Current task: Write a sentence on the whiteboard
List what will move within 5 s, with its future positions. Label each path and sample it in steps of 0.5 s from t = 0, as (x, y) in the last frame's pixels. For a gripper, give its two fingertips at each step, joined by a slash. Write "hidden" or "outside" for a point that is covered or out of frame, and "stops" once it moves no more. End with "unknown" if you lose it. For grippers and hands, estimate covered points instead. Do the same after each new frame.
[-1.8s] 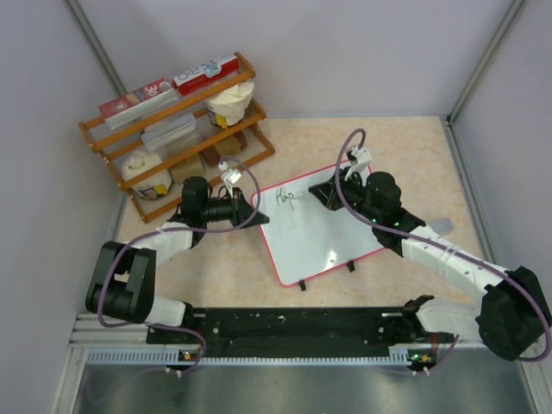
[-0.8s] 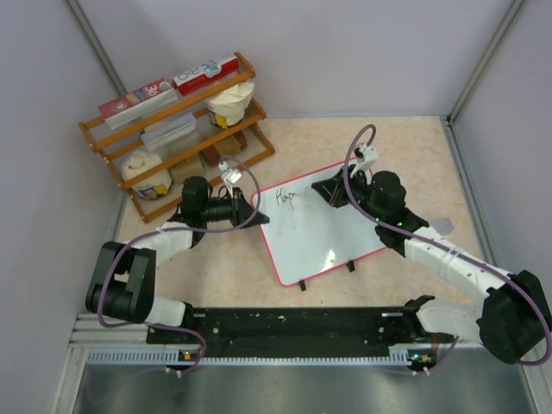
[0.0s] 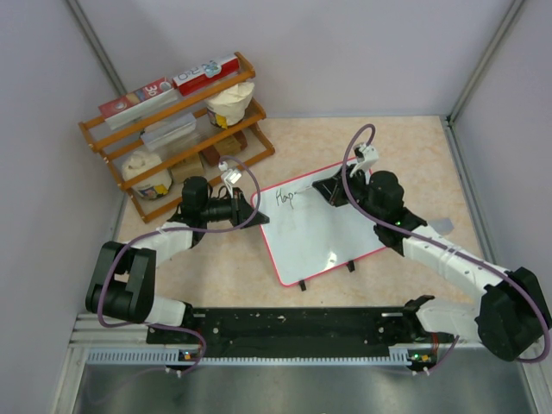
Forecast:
robot's right gripper: (315, 182)/(317, 182) (315, 185)/(316, 185) (317, 192)/(318, 192) (317, 195)/(319, 194) (316, 181)/(317, 181) (314, 181)/(316, 181) (315, 180)/(317, 180) (317, 181)/(319, 181) (316, 185)/(317, 184) (315, 188)/(317, 188) (323, 184)/(324, 184)

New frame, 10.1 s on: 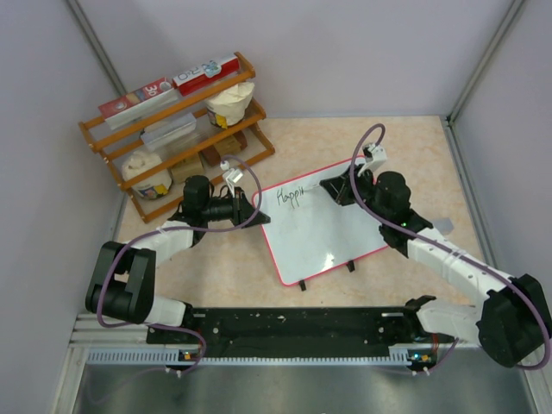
white marker pen: (317, 185) (319, 183) (321, 183) (323, 186) stops
robot's right gripper: (323, 181)/(324, 180) (325, 179)/(326, 179) (326, 179)/(328, 179) (328, 183)/(330, 183) (330, 184)/(331, 184) (330, 180)/(332, 180) (329, 180)/(331, 180) (334, 177)/(335, 177) (333, 176)/(334, 176) (330, 178)/(332, 178) (331, 181)/(332, 181)

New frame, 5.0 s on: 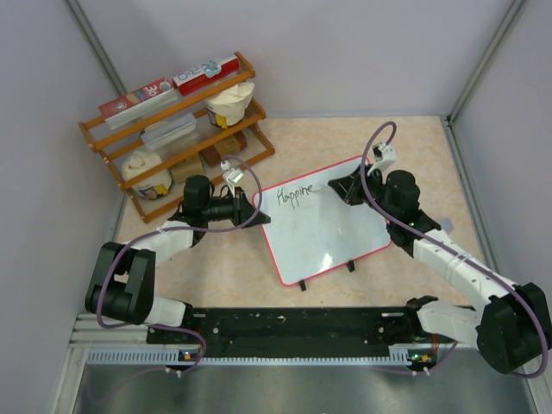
white marker pen: (326, 185) (329, 185) (332, 179) (332, 176) (330, 177) (332, 181) (334, 184) (330, 185) (338, 178) stops
robot's right gripper: (331, 181)/(333, 181) (334, 181)/(335, 181) (339, 176)/(341, 176) (338, 172)/(340, 172) (336, 174)/(337, 174) (338, 177)/(340, 177) (340, 180)/(341, 180) (336, 182)/(337, 182) (346, 173)/(347, 173) stops

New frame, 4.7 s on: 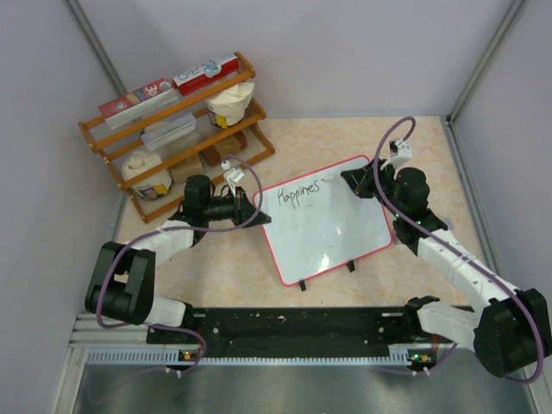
white marker pen: (337, 176) (337, 179) (341, 179) (345, 179) (349, 179) (354, 180) (358, 184) (356, 180) (354, 175) stops
robot's right gripper: (344, 172)/(345, 172) (344, 175)/(345, 175) (348, 177)/(349, 177) (345, 180)/(347, 180) (351, 175)/(353, 175) (362, 177)/(363, 177) (364, 181)/(366, 181) (364, 180)/(365, 180) (360, 169)/(362, 169) stops

